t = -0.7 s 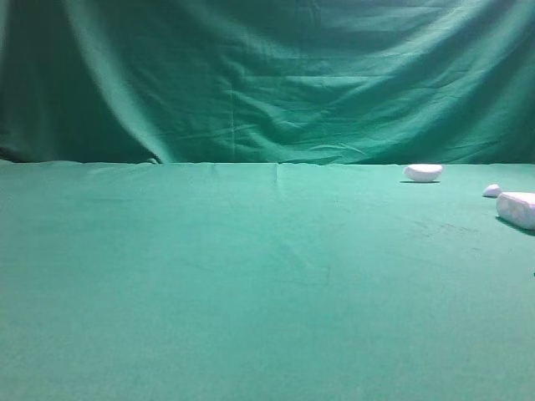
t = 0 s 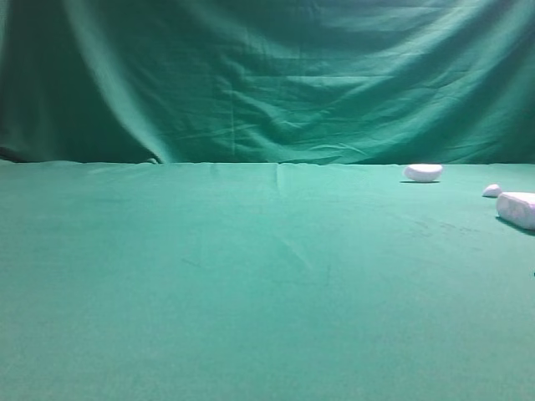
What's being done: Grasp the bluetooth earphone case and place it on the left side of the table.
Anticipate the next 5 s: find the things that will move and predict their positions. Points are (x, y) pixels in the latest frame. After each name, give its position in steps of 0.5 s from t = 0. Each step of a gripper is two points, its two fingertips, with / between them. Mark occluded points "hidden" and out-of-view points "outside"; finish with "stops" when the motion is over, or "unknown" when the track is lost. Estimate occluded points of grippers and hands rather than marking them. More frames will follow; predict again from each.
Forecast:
white earphone case: (520, 210) (520, 210) (520, 210) (520, 210) (520, 210) (520, 210) (520, 210) (520, 210) (491, 203) (285, 157) (79, 111)
black robot gripper: outside outside outside outside outside outside (500, 200)/(533, 200) (498, 225)/(533, 225) (469, 217)/(504, 217) (260, 169)/(308, 171) (50, 122)/(112, 124)

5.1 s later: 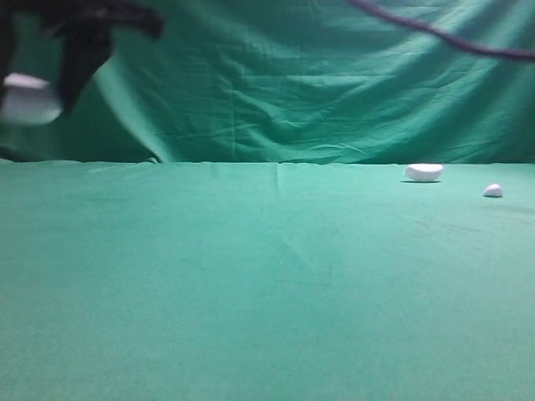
white earphone case: (29, 100) (15, 176) (9, 209) stops
black robot gripper: (0, 110)/(65, 113) (0, 178)/(64, 179) outside outside outside outside outside outside outside outside outside

